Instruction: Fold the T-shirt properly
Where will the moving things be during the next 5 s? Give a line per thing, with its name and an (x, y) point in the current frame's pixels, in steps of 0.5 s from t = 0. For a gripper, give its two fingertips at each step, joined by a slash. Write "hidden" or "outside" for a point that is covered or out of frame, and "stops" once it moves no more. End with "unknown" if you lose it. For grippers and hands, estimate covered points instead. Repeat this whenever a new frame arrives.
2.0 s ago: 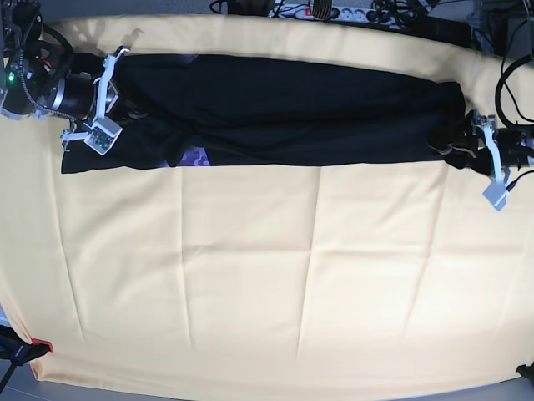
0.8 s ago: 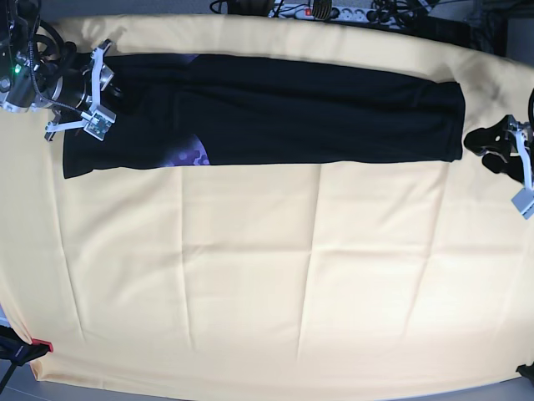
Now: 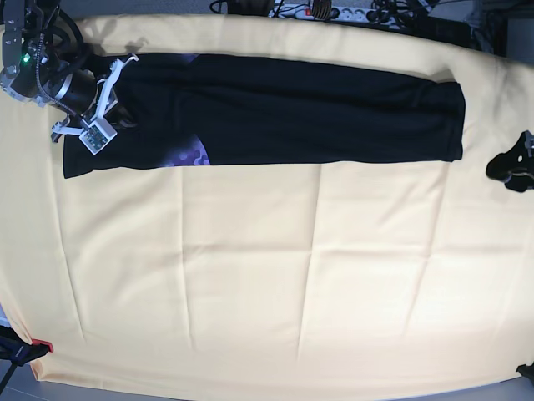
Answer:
black printed T-shirt: (253, 114) (253, 114) (253, 114) (252, 115) (258, 116) (297, 120) (317, 123) (301, 120) (282, 118) (278, 118) (276, 118)
robot's left gripper: (500, 191)/(483, 180) (473, 127)/(457, 124) (449, 121)/(434, 117) (426, 136)/(422, 134) (439, 146)/(438, 146) (477, 154)/(475, 153) (496, 166)/(494, 165) (437, 145)/(435, 143) (387, 132)/(385, 130) (398, 156)/(375, 130) (402, 159)/(402, 158)
robot's right gripper: (140, 126)/(139, 127) (135, 124)/(134, 124) (135, 124)/(134, 125) (134, 124)/(133, 125) (135, 124)/(134, 124) (135, 124)/(134, 124) (135, 124)/(134, 125) (135, 129)/(133, 130) (135, 129)/(134, 129) (136, 127)/(134, 128) (129, 141)/(127, 142)

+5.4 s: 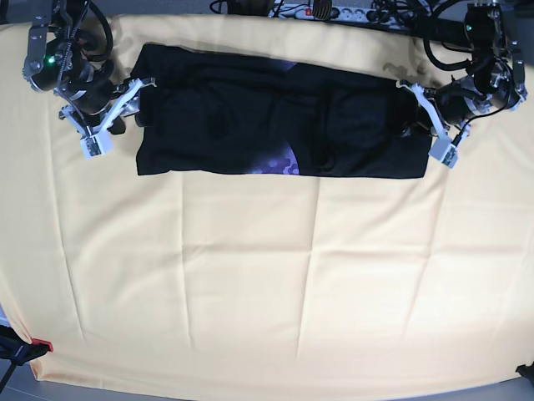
black printed T-shirt: (275, 119) (275, 119) (275, 119) (275, 119) (275, 119) (275, 119) (276, 119) (277, 118) (264, 118) (225, 126) (237, 130)
robot's left gripper: (386, 133)/(386, 133) (385, 134)/(385, 133) (385, 134)/(385, 133) (385, 133)/(385, 133) (385, 133)/(385, 133) (385, 133)/(385, 133) (385, 134)/(385, 133) (384, 134)/(384, 134) (445, 172)/(441, 171) (477, 158)/(470, 158) (476, 157)/(469, 157)
robot's right gripper: (153, 128)/(128, 135) (147, 121)/(128, 123) (152, 111)/(138, 109) (183, 103)/(172, 108) (180, 114)/(169, 120) (161, 114)/(148, 120) (181, 111)/(169, 118) (179, 128)/(177, 129) (164, 128)/(163, 129) (82, 155)/(79, 156) (164, 144)/(161, 147)

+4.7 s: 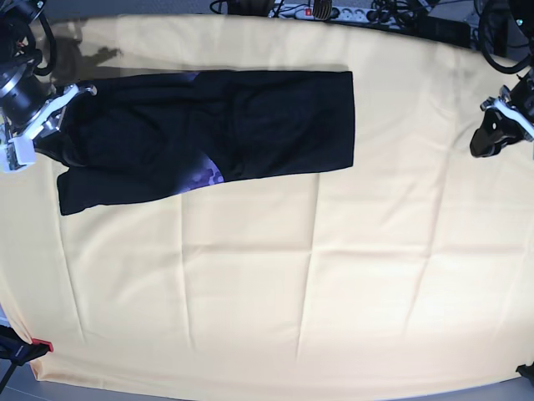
black printed T-shirt: (206, 133) (258, 128) (276, 130) (286, 131) (290, 129) (291, 128) (291, 131) (297, 150) (289, 166) (289, 163) (289, 159)
robot's left gripper: (477, 158)/(470, 157) (473, 155)/(466, 155) (473, 155)/(466, 155) (473, 156)/(466, 156) (426, 145)/(426, 145) (313, 80)/(313, 79) (316, 98)/(316, 98) (343, 177)/(343, 177) (298, 214)/(298, 213) (317, 236)/(316, 236) (301, 175)/(301, 175)
robot's right gripper: (86, 164)/(83, 166) (243, 140)/(240, 143) (332, 139)/(329, 143) (389, 135)/(370, 167) (361, 184)/(360, 185) (268, 207)/(268, 208) (253, 188)/(252, 189) (256, 147)/(255, 148) (250, 102)/(249, 103) (243, 138)/(242, 140) (286, 113)/(285, 115)

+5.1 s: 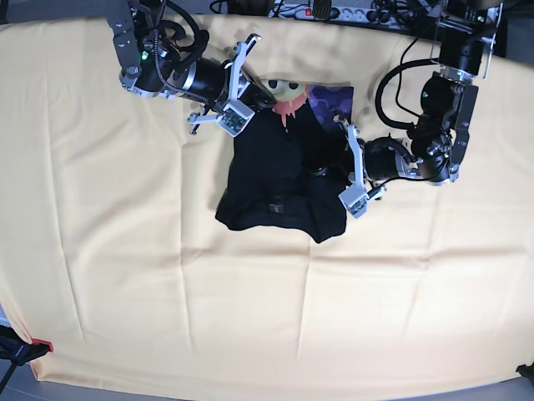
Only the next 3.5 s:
robot's left gripper: (301, 170)/(301, 170) (316, 169)/(316, 169) (297, 82)/(297, 81) (365, 70)/(365, 70) outside outside outside outside
robot's right gripper: (279, 103)/(278, 104) (289, 117)/(288, 119) (264, 112)/(263, 113) (127, 72)/(126, 72) outside outside outside outside

